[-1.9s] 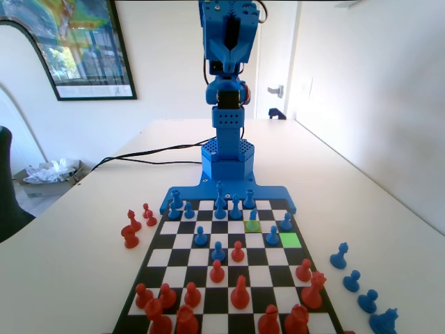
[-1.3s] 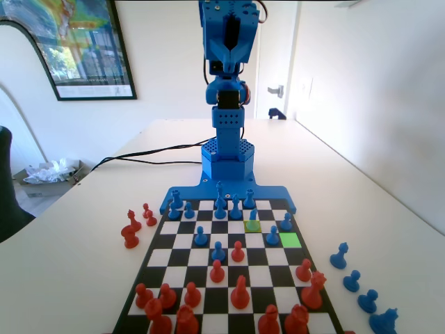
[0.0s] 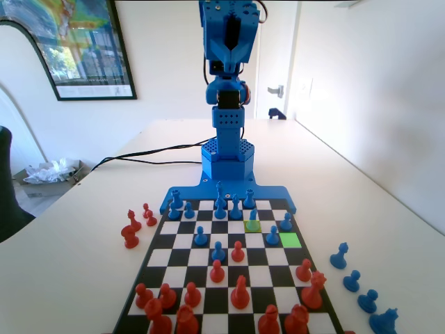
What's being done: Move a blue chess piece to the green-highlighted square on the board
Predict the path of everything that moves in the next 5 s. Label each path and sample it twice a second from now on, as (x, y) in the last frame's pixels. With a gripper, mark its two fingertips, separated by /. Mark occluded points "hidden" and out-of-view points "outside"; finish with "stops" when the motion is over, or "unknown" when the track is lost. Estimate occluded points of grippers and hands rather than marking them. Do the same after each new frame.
gripper: (226, 92)/(227, 92) (224, 92)/(224, 92) (233, 75)/(233, 75) (233, 139)/(235, 139) (234, 189)/(238, 190) (244, 209)/(249, 212) (247, 218)/(253, 221) (248, 223)/(255, 226) (247, 225)/(253, 228) stops

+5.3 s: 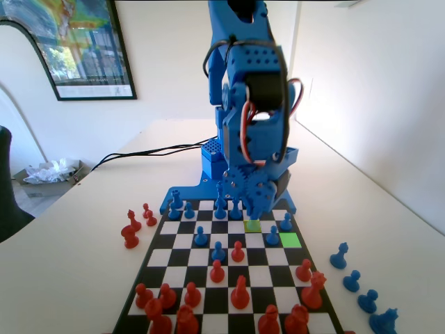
blue chess knight: (253, 218) (270, 222) (287, 226) (296, 230) (293, 232) (291, 234) stops
gripper: (250, 225)/(251, 225) (279, 207)/(281, 207) (288, 224)/(290, 225) (293, 238)/(295, 239) (287, 240)/(289, 241) (285, 241)/(288, 242) (283, 243)/(299, 247) (288, 238)/(303, 243) (293, 213)/(293, 213) (260, 115)/(260, 115) (231, 84)/(232, 84)

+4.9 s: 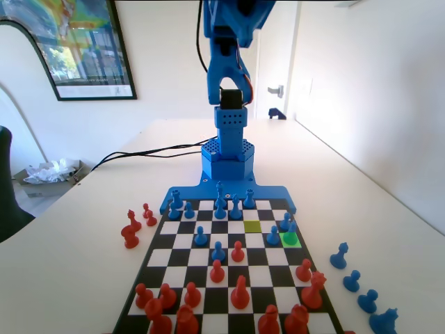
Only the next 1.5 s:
gripper: (236, 77)/(236, 77) (229, 99)/(229, 99) (227, 89)/(227, 89) (225, 88)/(225, 88)

